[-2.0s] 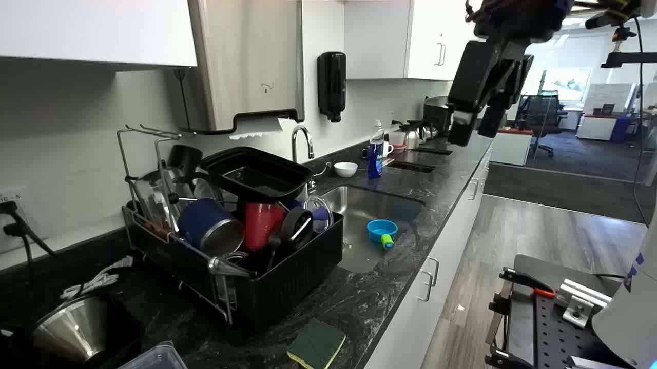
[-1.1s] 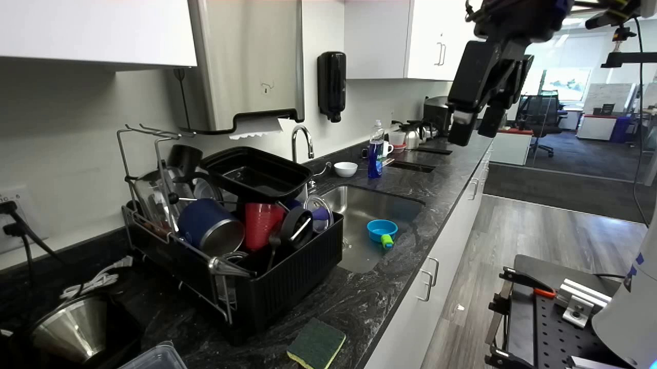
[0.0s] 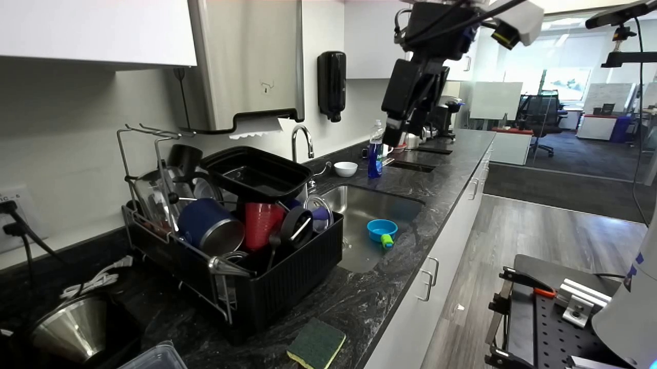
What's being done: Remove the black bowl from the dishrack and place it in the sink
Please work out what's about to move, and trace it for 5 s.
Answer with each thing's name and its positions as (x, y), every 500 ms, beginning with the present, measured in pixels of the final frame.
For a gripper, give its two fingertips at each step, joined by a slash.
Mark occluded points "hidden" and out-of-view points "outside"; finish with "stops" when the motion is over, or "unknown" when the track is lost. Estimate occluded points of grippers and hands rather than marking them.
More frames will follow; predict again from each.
gripper: (412, 134)/(392, 145) (377, 131)/(356, 142) (352, 136)/(330, 147) (336, 134)/(312, 144) (337, 134)/(313, 144) (329, 136)/(304, 145) (315, 140)/(290, 150) (293, 142)/(270, 152) (281, 138)/(260, 149) (280, 148)/(261, 160) (281, 155)/(264, 167)

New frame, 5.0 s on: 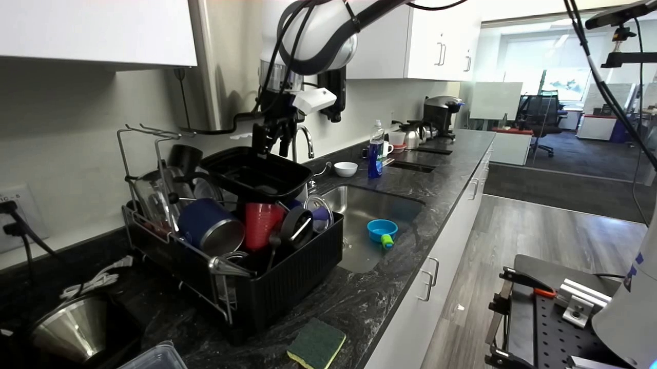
black rectangular bowl: (256, 173) (254, 174) (253, 173) (256, 158) (275, 138) (301, 136) (320, 141) (333, 150) (336, 165) (342, 171) (351, 174)
gripper: (281, 155)/(264, 167) (277, 163)/(269, 168) (274, 165)/(272, 166) (272, 140)/(270, 141) (292, 120)/(290, 121) (317, 118)/(316, 119) (339, 126)/(338, 126) (350, 137)/(349, 137) (351, 153)/(350, 153) (359, 161)/(357, 161) (365, 164)/(364, 164)

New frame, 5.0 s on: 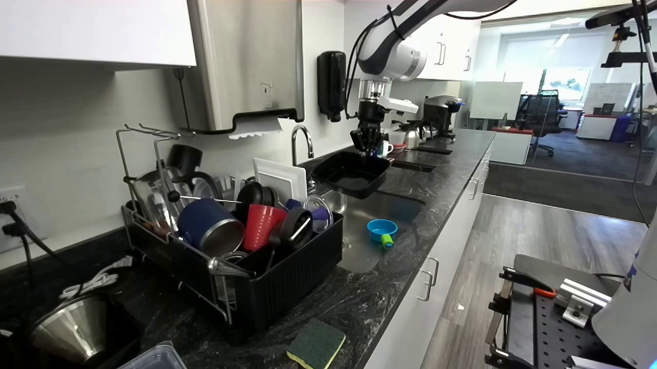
black rectangular bowl: (351, 174) (334, 169) (335, 170) (347, 169) (351, 168) (352, 169) (354, 180) (360, 191) (362, 195) (361, 203) (355, 211)
gripper: (365, 164)/(364, 164) (349, 159)/(348, 160) (348, 159)/(347, 159) (365, 158)/(363, 158) (365, 158)/(363, 158) (365, 158)/(363, 158) (367, 172)/(366, 172) (373, 181)/(372, 181) (375, 186)/(374, 186) (375, 195)/(374, 195) (368, 203)/(367, 203)

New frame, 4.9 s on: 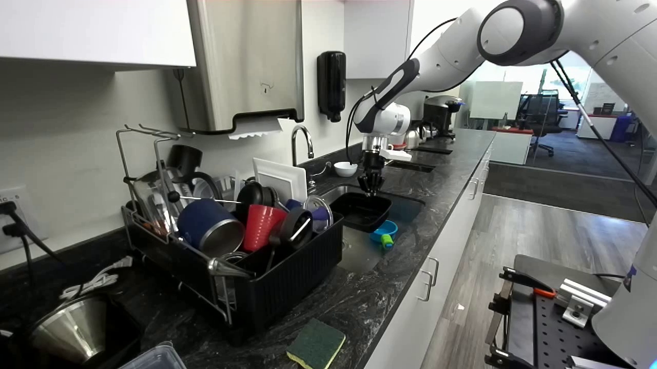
black rectangular bowl: (357, 211) (350, 209) (348, 206) (351, 212) (353, 217) (349, 226) (339, 236) (334, 242) (334, 245) (333, 248) (332, 252)
gripper: (371, 202)/(370, 202) (363, 200)/(362, 200) (362, 197)/(361, 197) (362, 198)/(361, 198) (366, 209)/(365, 209) (364, 217)/(363, 217) (354, 229)/(353, 229) (347, 234)/(346, 234) (346, 235)/(345, 235) (346, 235)/(345, 235) (347, 231)/(340, 231)

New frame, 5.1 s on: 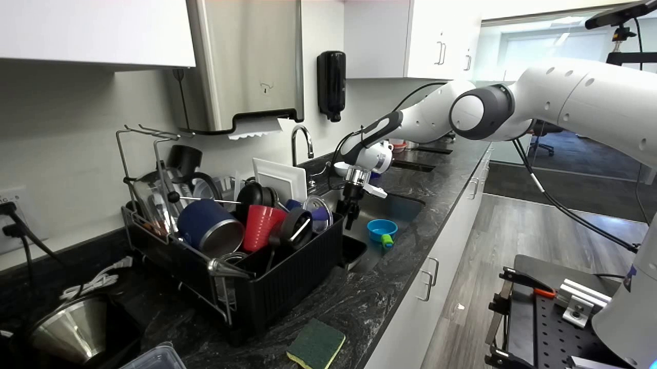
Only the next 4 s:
gripper: (348, 229)/(340, 229) (352, 215)/(341, 215) (359, 192)/(346, 193) (370, 171)/(356, 174) (382, 160)/(369, 164) (392, 147)/(381, 151) (400, 149)/(393, 153) (394, 155)/(388, 159) (385, 159)/(380, 163)

